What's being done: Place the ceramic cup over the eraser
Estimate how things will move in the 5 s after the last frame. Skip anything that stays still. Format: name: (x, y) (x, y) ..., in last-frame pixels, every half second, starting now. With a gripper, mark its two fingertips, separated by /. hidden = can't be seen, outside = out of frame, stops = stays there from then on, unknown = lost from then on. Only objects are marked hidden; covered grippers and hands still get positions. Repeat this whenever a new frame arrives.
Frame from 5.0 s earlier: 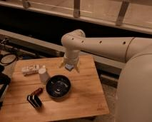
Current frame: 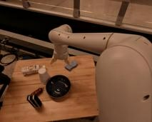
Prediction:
robot's right gripper: (53, 64)/(70, 65) (51, 64)/(68, 65) (49, 64)/(66, 64) (48, 64)/(65, 64) (46, 65)/(63, 64) (44, 65)/(61, 64) (42, 65)/(59, 64) (39, 65)/(57, 64) (37, 66)/(55, 64) (35, 67)/(53, 65) (34, 68)/(51, 66)

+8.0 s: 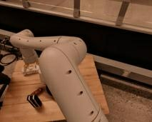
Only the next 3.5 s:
robot's right gripper: (27, 72)/(44, 68) (25, 73)/(42, 68) (30, 72)/(47, 68) (33, 73)/(50, 70) (34, 74)/(50, 71) (33, 75)/(49, 72) stops

